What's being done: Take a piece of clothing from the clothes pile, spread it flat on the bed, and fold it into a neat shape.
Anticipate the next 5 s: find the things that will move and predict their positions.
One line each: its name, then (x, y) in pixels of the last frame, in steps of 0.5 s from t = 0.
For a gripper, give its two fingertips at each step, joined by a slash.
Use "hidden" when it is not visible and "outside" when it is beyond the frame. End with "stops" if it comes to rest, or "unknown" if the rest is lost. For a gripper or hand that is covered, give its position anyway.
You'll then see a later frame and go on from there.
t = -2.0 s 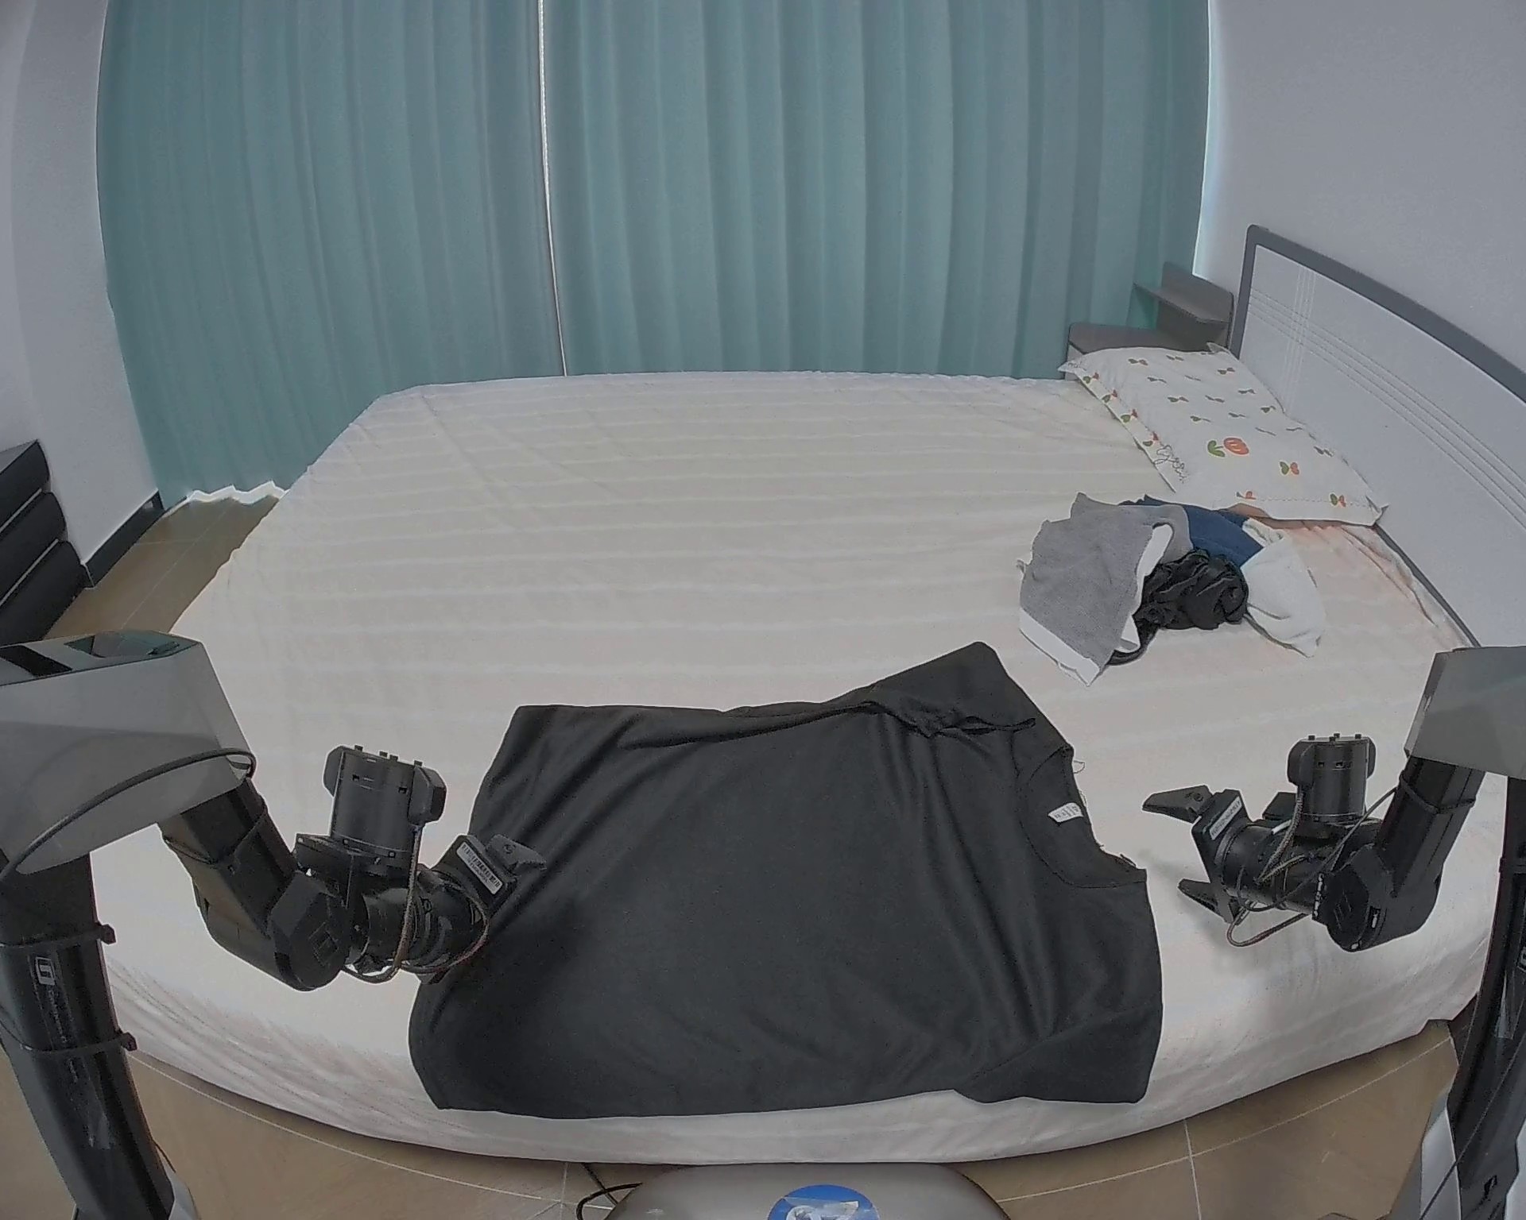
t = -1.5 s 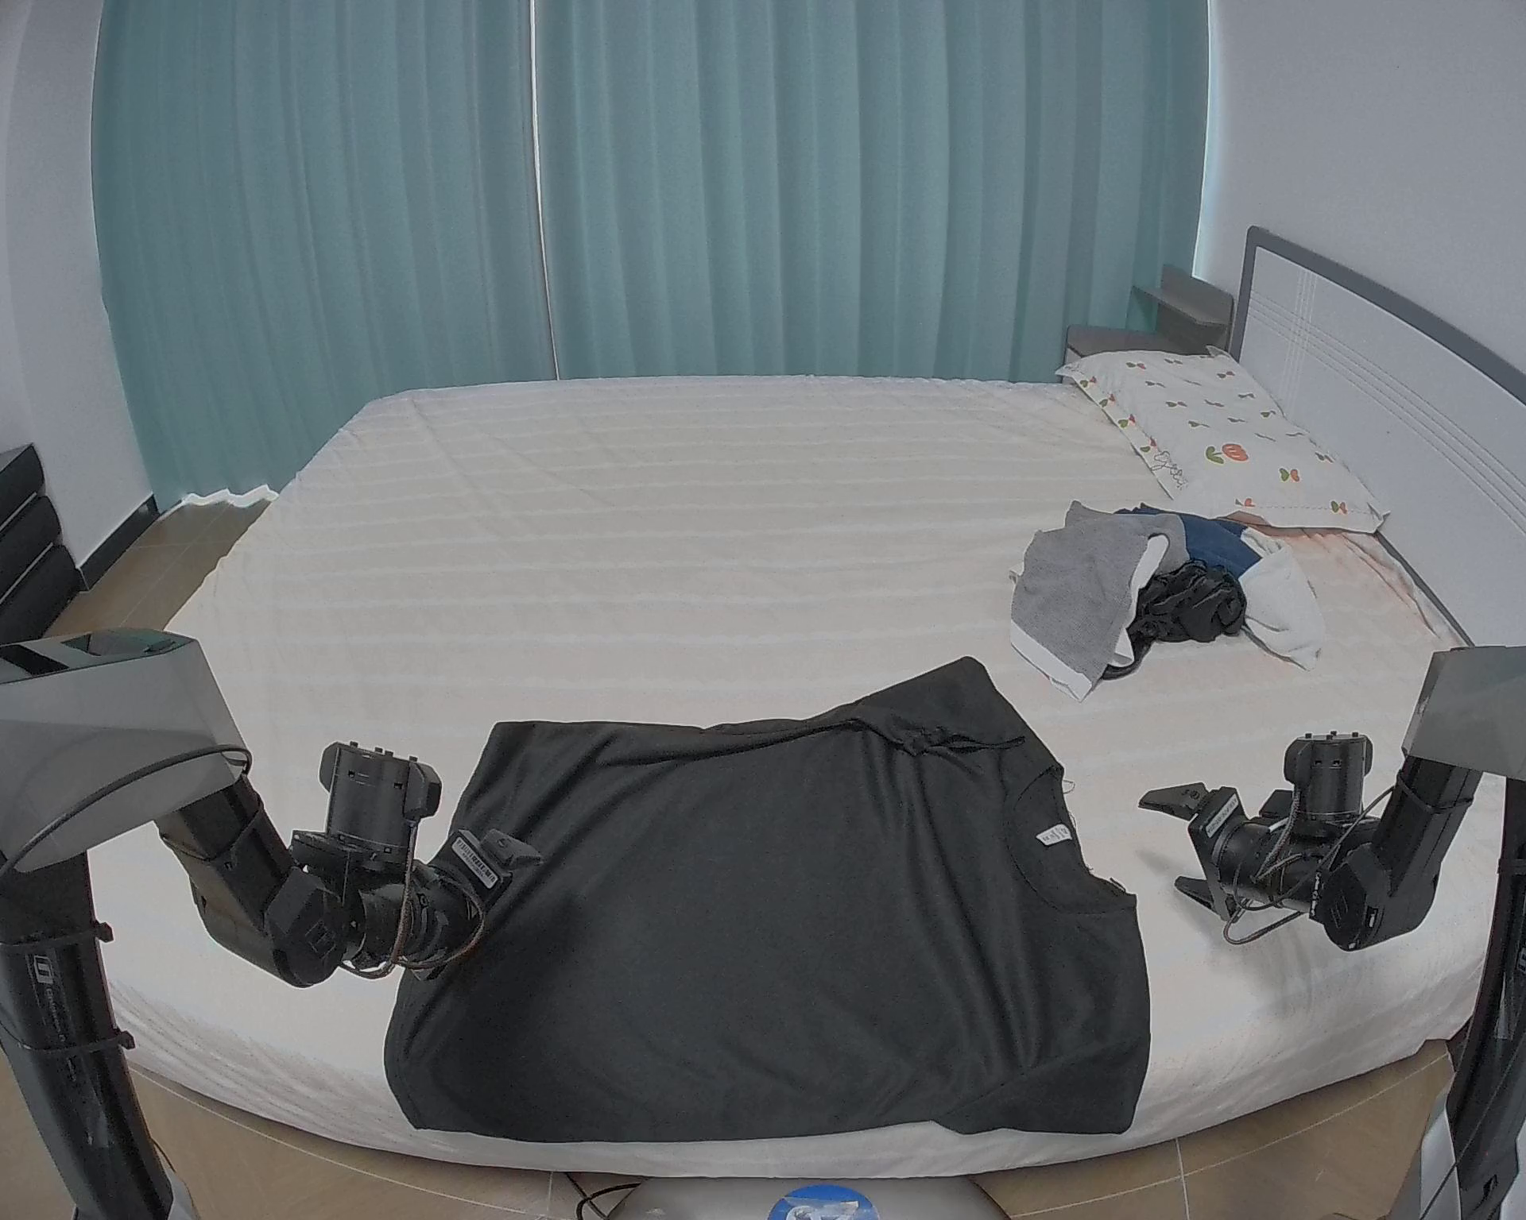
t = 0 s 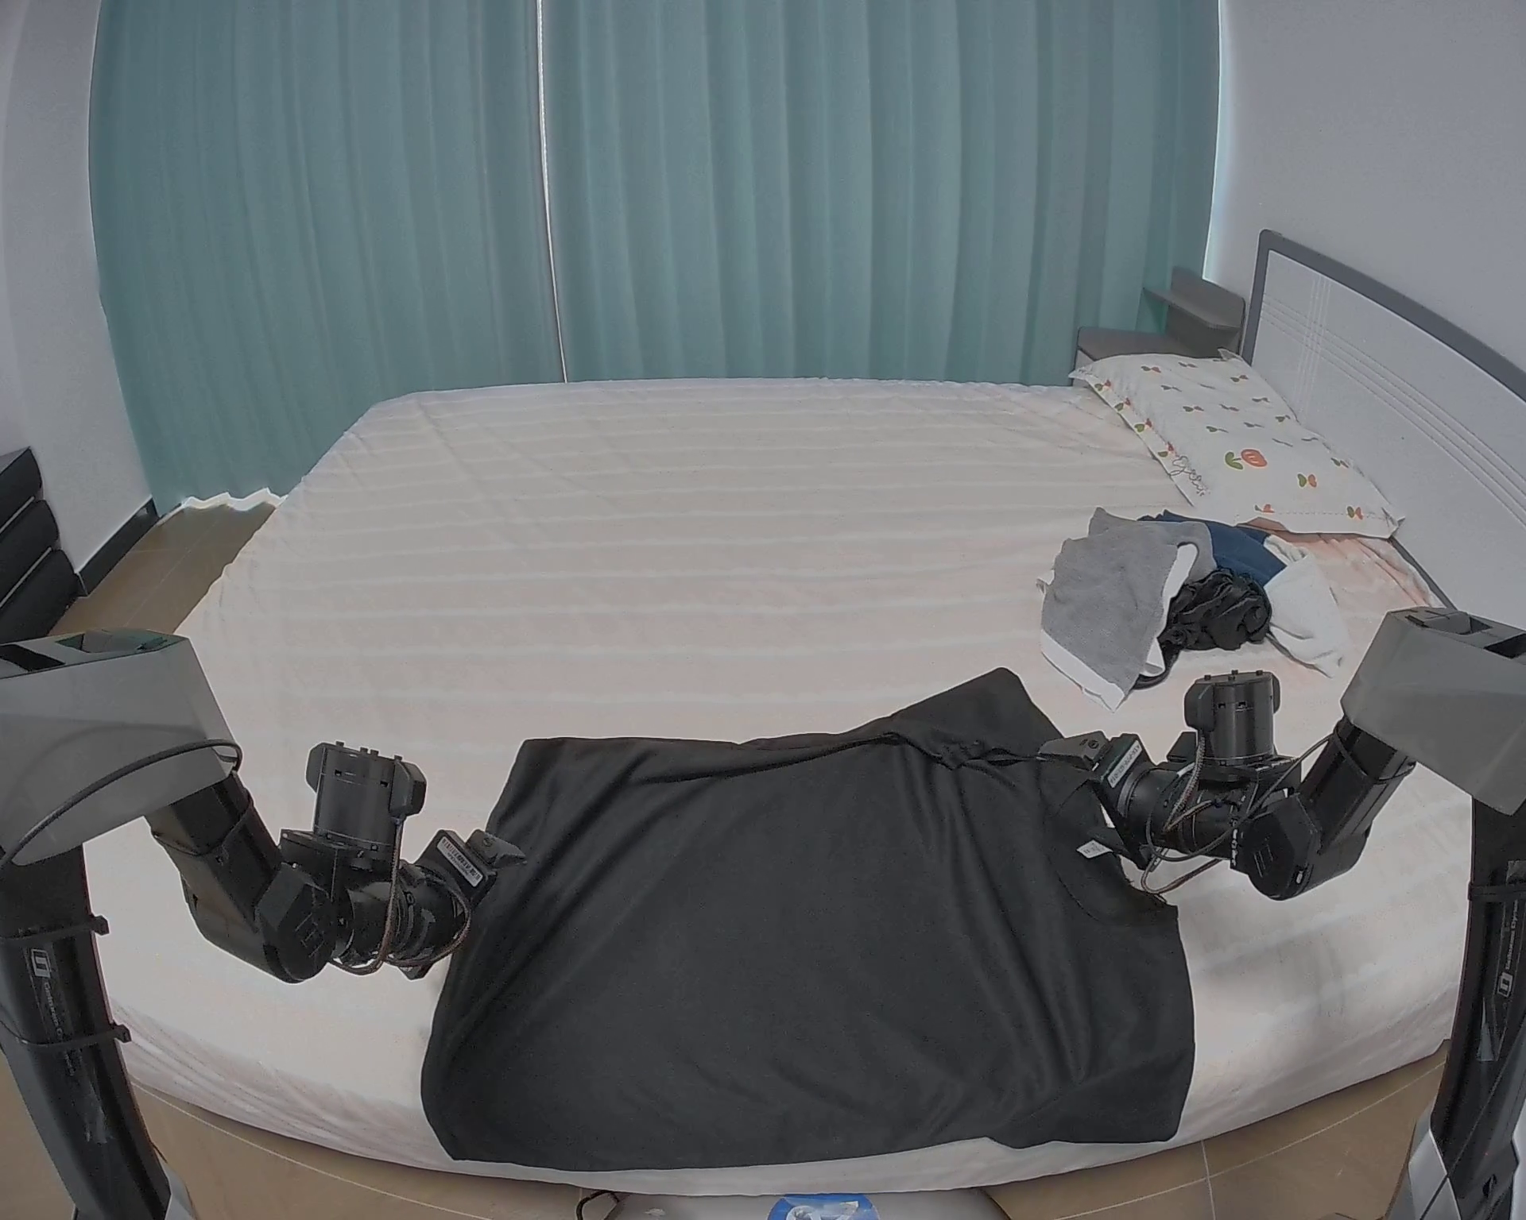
robot's left gripper: (454, 937)/(516, 856) (452, 923)/(508, 837) (452, 925)/(506, 839) (452, 927)/(506, 841) (452, 927)/(506, 841) (452, 927)/(505, 840) (452, 926)/(505, 839) (452, 925)/(505, 838) (453, 910)/(504, 821) (468, 795)/(518, 706) (518, 742)/(574, 668)
robot's right gripper: (1047, 746)/(1093, 823) (1029, 710)/(1076, 784) (1004, 709)/(1051, 778) (1012, 717)/(1020, 728) (1005, 610)/(1008, 613) (960, 564)/(1006, 622) (946, 576)/(1004, 624) (953, 647)/(1016, 690) (1001, 674)/(1063, 722) (1058, 682)/(1099, 755) (1095, 696)/(1121, 775)

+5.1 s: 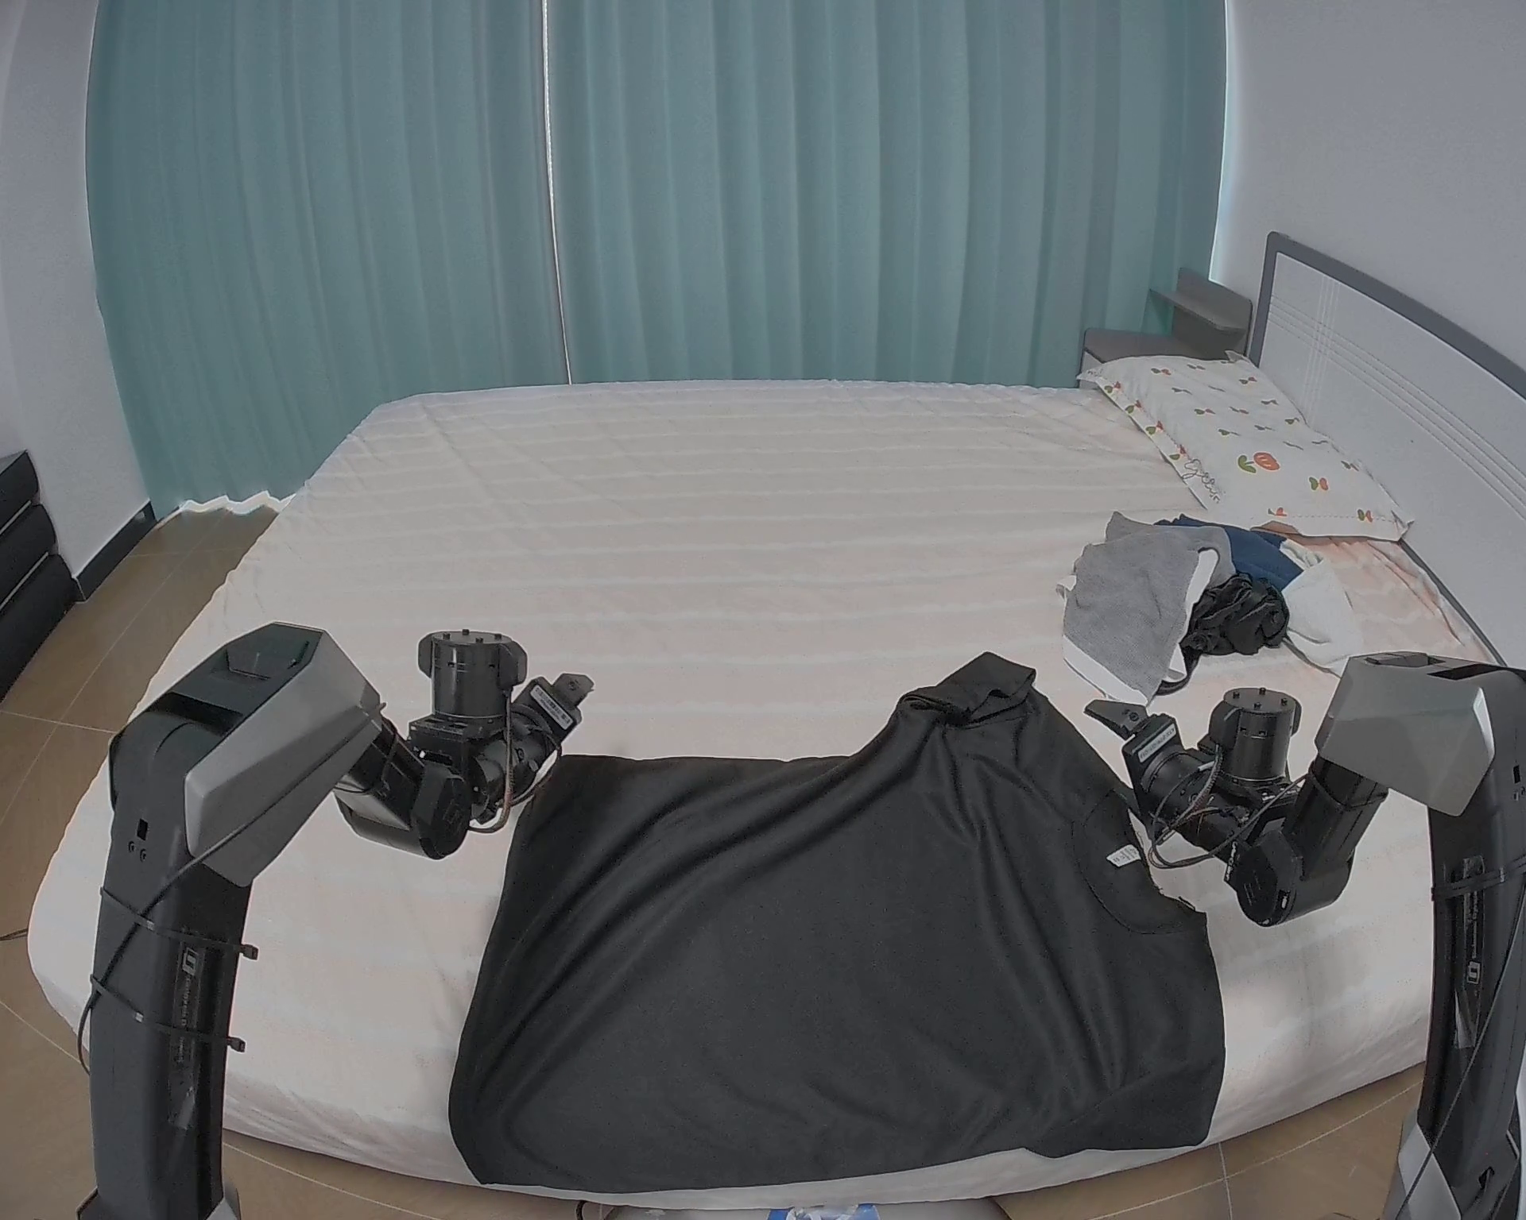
robot's left gripper: (525, 752)/(586, 684) (550, 768)/(584, 739) (511, 711)/(515, 707) (494, 698)/(497, 694) (495, 707)/(498, 703) (495, 716)/(498, 713) (495, 714)/(498, 710) (494, 716)/(497, 712) (495, 719)/(498, 716) (495, 721)/(498, 717) (498, 738)/(502, 735)
robot's right gripper: (1096, 701)/(1122, 779) (1093, 716)/(1119, 793) (1092, 719)/(1119, 795) (1076, 719)/(1118, 782) (1059, 698)/(1119, 740) (1046, 704)/(1097, 738) (1102, 717)/(1105, 719) (1076, 706)/(1105, 729) (1042, 704)/(1090, 738) (1095, 732)/(1098, 735) (1123, 754)/(1126, 756)

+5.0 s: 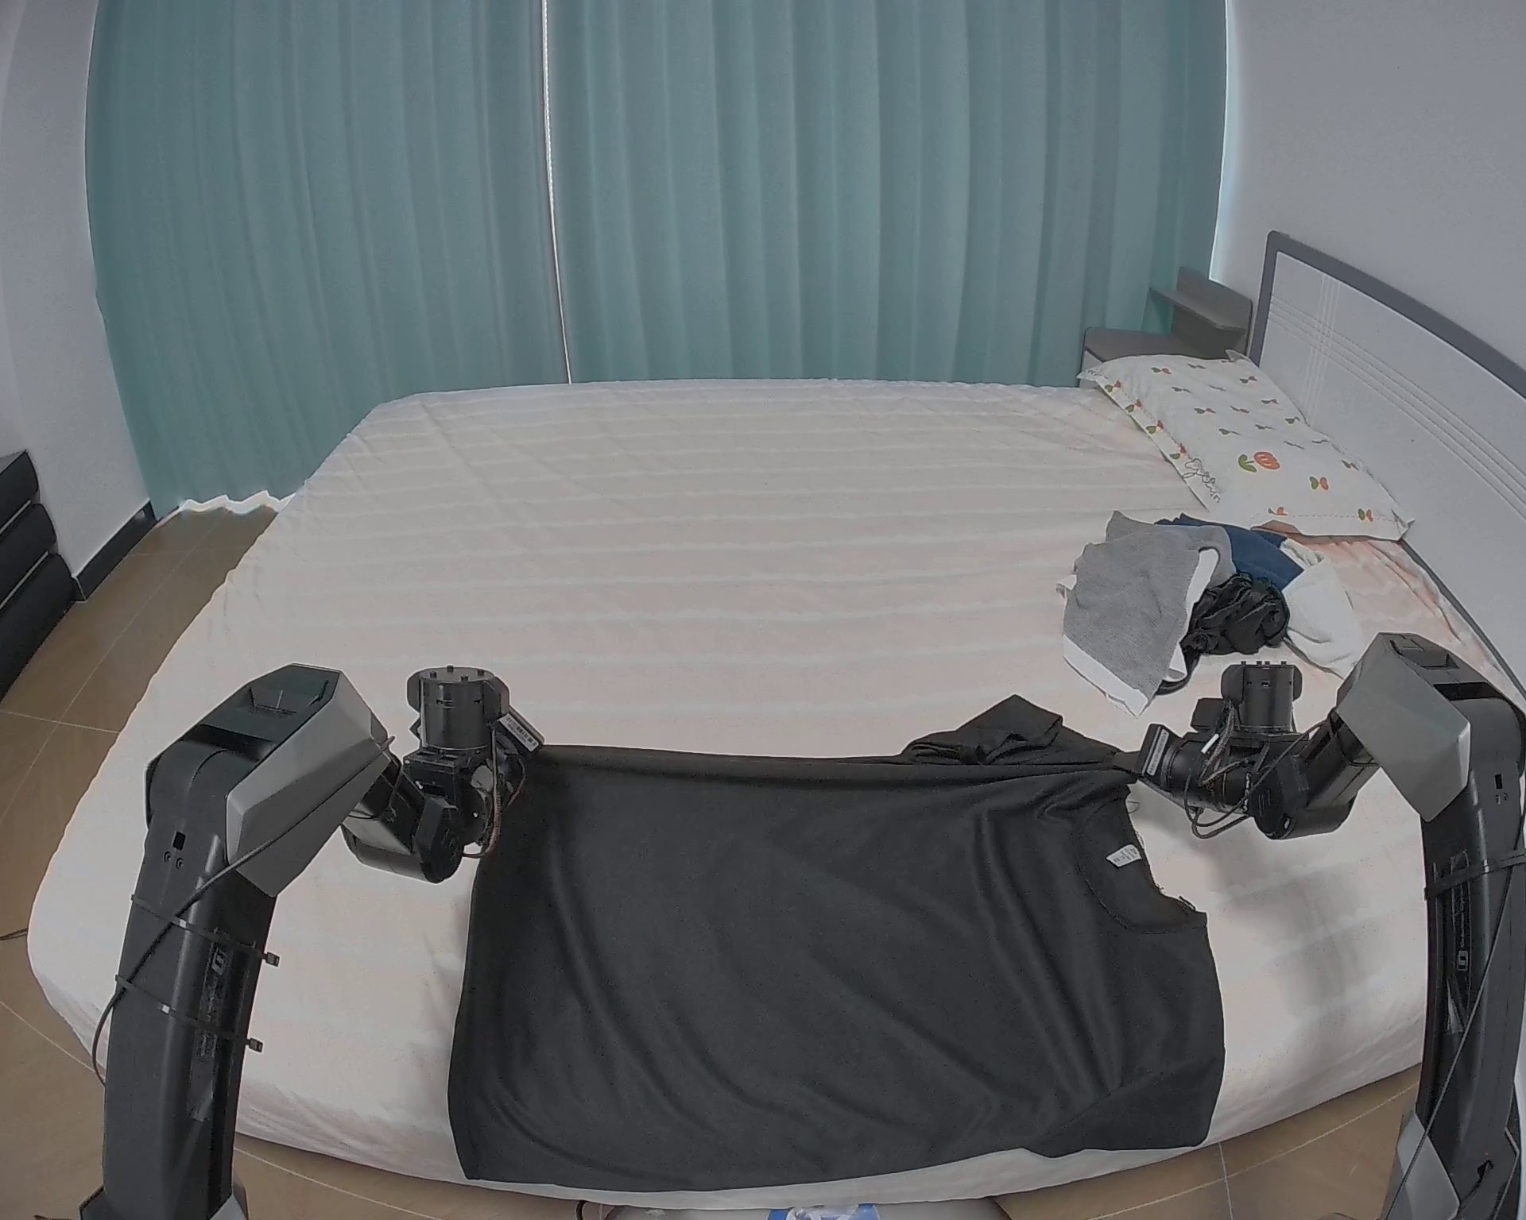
robot's right gripper: (1123, 754)/(1126, 756) (1088, 703)/(1143, 743) (1003, 664)/(1060, 720) (966, 699)/(1025, 756) (982, 724)/(993, 734) (970, 637)/(974, 640) (941, 609)/(994, 659) (943, 601)/(1006, 639) (986, 649)/(1055, 682) (1040, 660)/(1102, 698) (1060, 707)/(1083, 721)

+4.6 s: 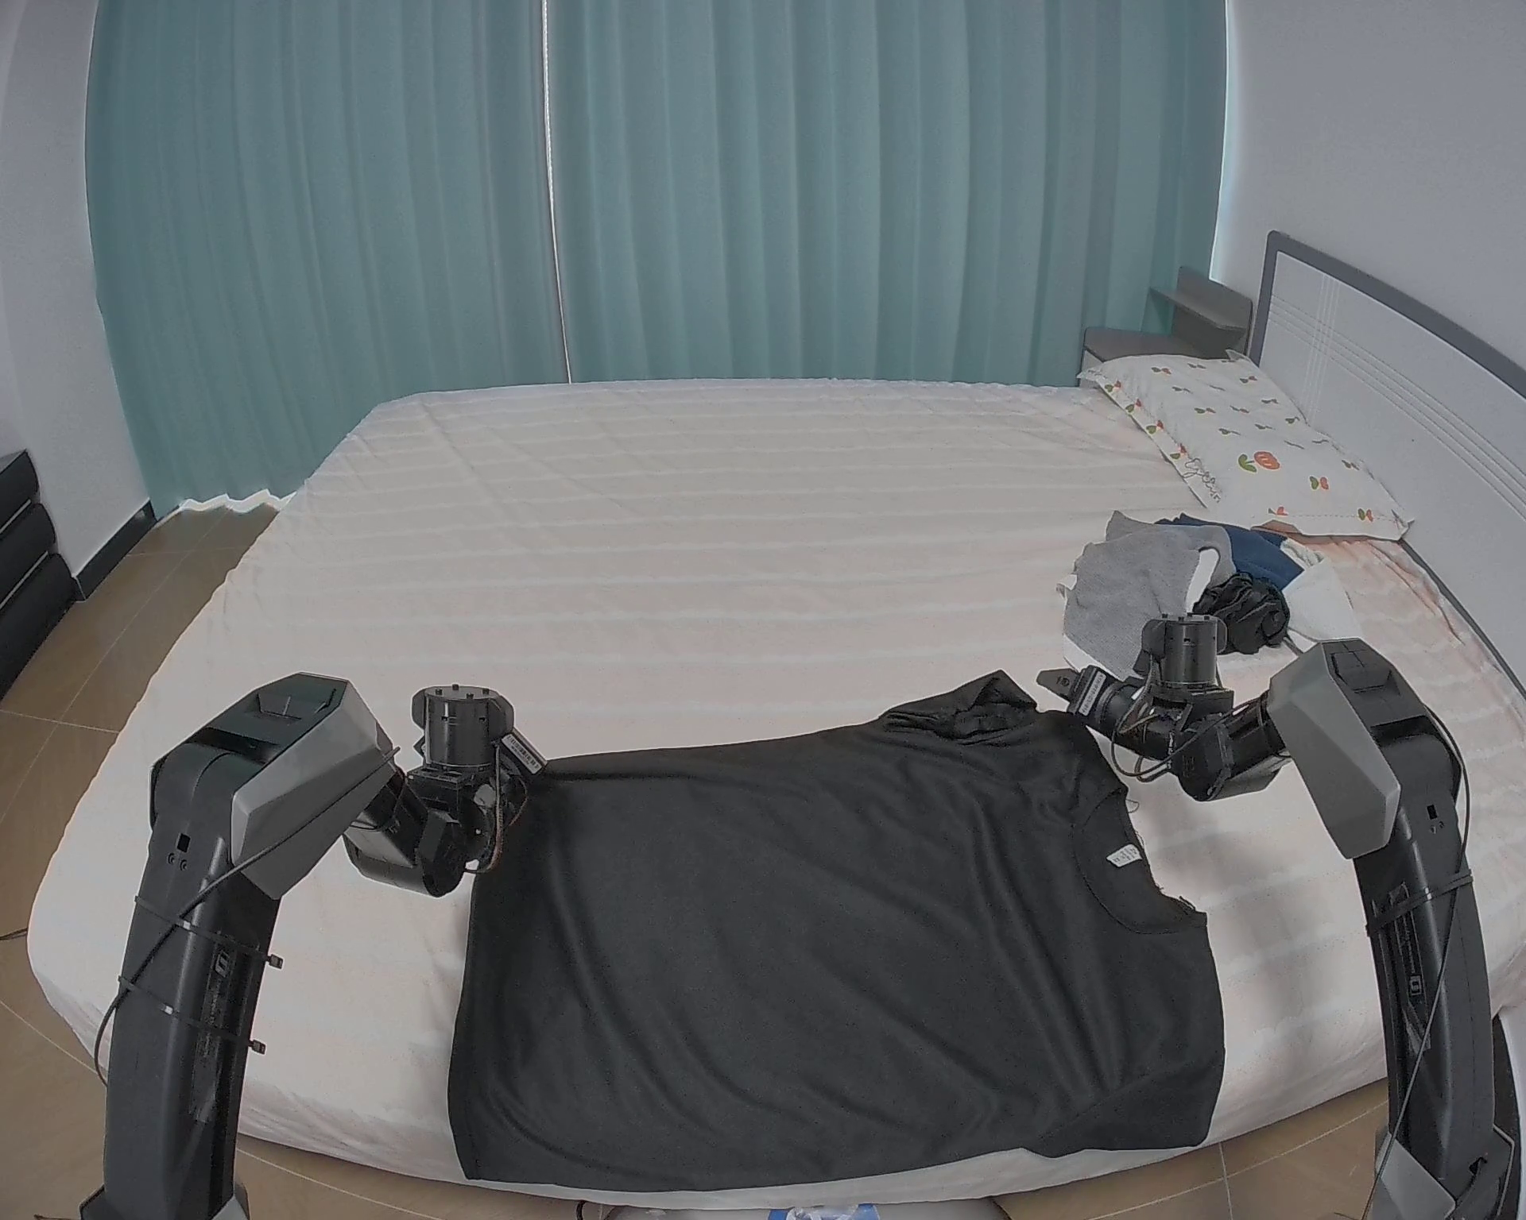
black t-shirt: (837, 946) (838, 931) (839, 916) (831, 898) (825, 892) (825, 901) (825, 901) (825, 901) (825, 880) (825, 861) (825, 843)
robot's left gripper: (504, 762)/(507, 758) (504, 761)/(507, 758) (498, 712)/(502, 709) (487, 625)/(491, 622) (503, 676)/(506, 673) (472, 718)/(540, 669) (429, 720)/(498, 666) (424, 815)/(492, 746) (446, 922)/(508, 840) (447, 979)/(515, 906) (457, 1017)/(537, 960)
robot's right gripper: (1047, 671)/(1109, 709) (1068, 710)/(1075, 714) (1107, 653)/(1110, 656) (1117, 640)/(1120, 642) (1108, 657)/(1113, 661) (1080, 660)/(1137, 703) (1111, 717)/(1161, 777) (1143, 753)/(1180, 826) (1160, 834)/(1188, 913) (1172, 848)/(1203, 925) (1169, 866)/(1208, 935)

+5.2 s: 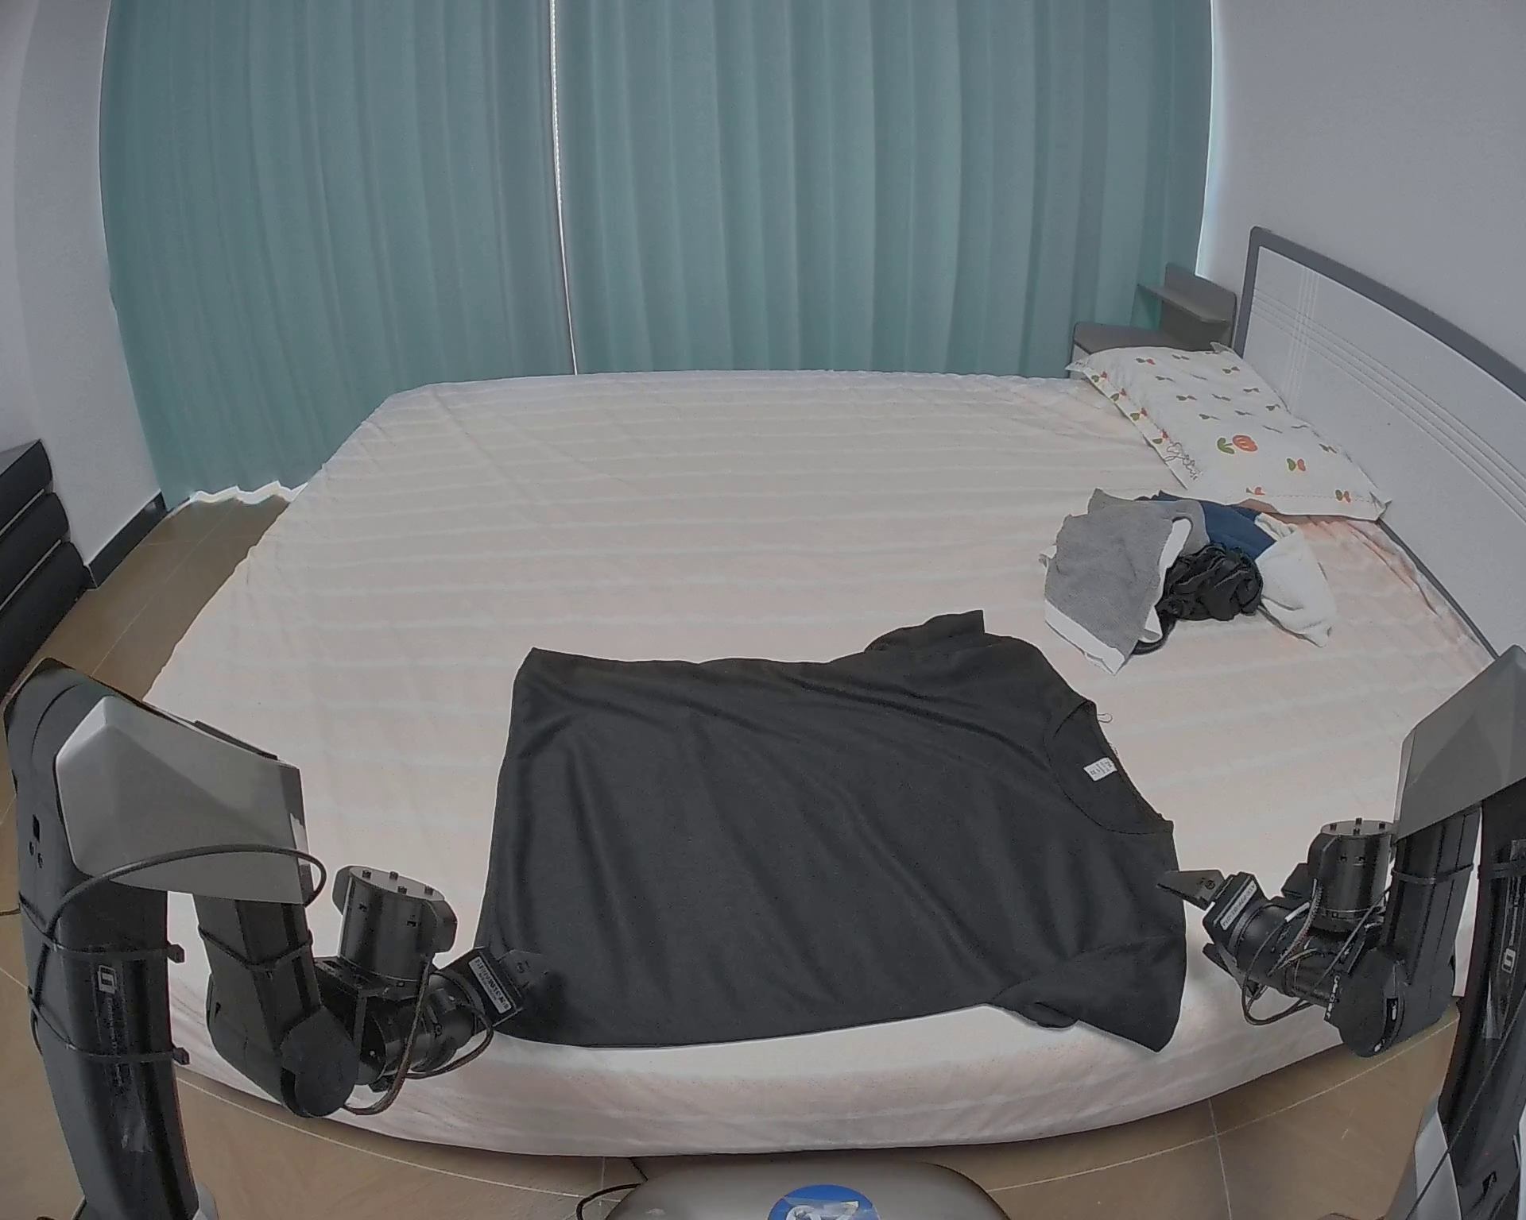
robot's left gripper: (457, 1014)/(541, 963) (477, 1001)/(482, 997) (445, 1032)/(450, 1030) (440, 1035)/(446, 1033) (449, 1008)/(454, 1005) (453, 997)/(458, 993) (460, 969)/(464, 965) stops
robot's right gripper: (1169, 874)/(1210, 940) (1164, 906)/(1215, 962) (1156, 942)/(1213, 987) (1145, 960)/(1205, 1001) (1131, 925)/(1188, 966) (1153, 913)/(1156, 915) (1145, 848)/(1148, 851) (1128, 805)/(1131, 808) (1106, 791)/(1158, 835) (1124, 847)/(1170, 890) (1097, 879)/(1144, 916)

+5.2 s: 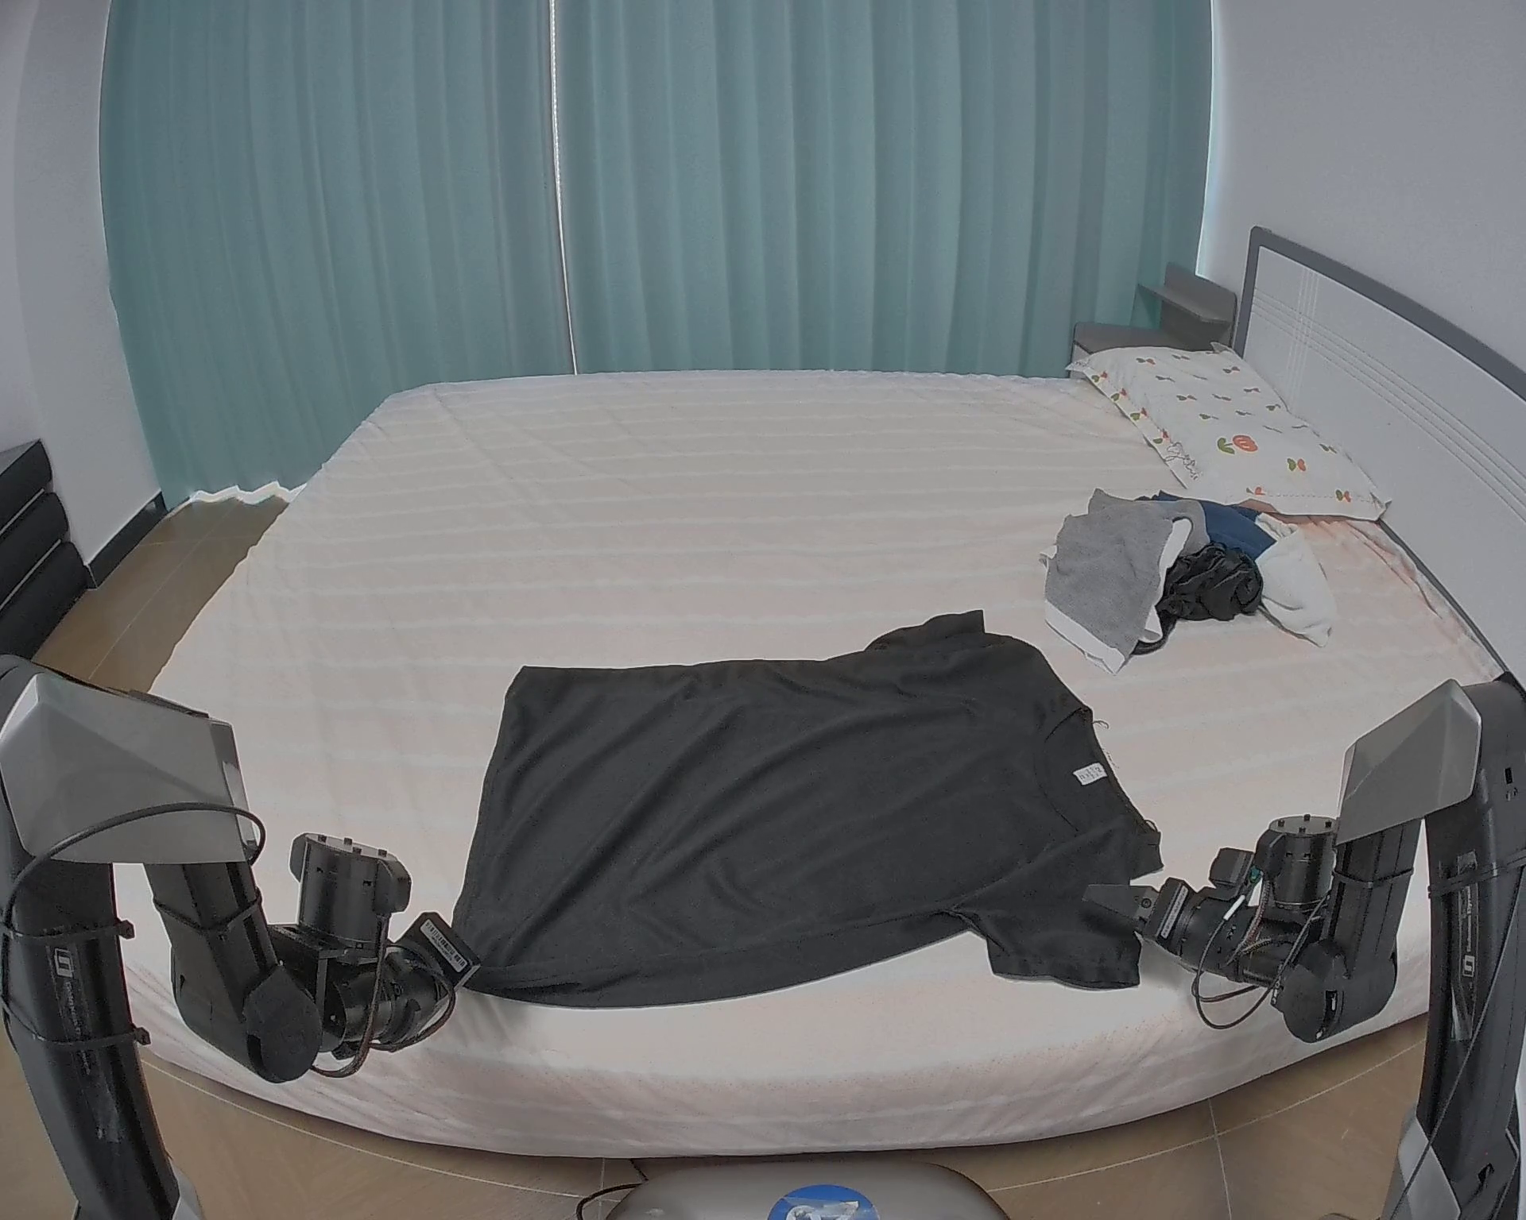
black t-shirt: (808, 815) (809, 816) (813, 824) (818, 832) (813, 860) (814, 895) (818, 917) (813, 903) (813, 867) (812, 856) (811, 851)
robot's left gripper: (461, 970)/(465, 965) (460, 966)/(465, 962) (450, 966)/(454, 962) (421, 980)/(426, 977) (417, 1035)/(423, 1033) (416, 1093)/(423, 1092) (411, 1129)/(418, 1129) (406, 1083)/(413, 1083) (401, 981)/(407, 979) (399, 931)/(405, 928) (423, 904)/(428, 900)
robot's right gripper: (1093, 883)/(1134, 914) (1133, 911)/(1136, 913) (1168, 949)/(1170, 951) (1197, 976)/(1200, 978) (1202, 1033)/(1205, 1034) (1222, 1049)/(1225, 1049) (1229, 1066)/(1232, 1066) (1234, 1035)/(1237, 1035) (1235, 960)/(1238, 960) (1223, 903)/(1226, 903) (1198, 870)/(1200, 871)

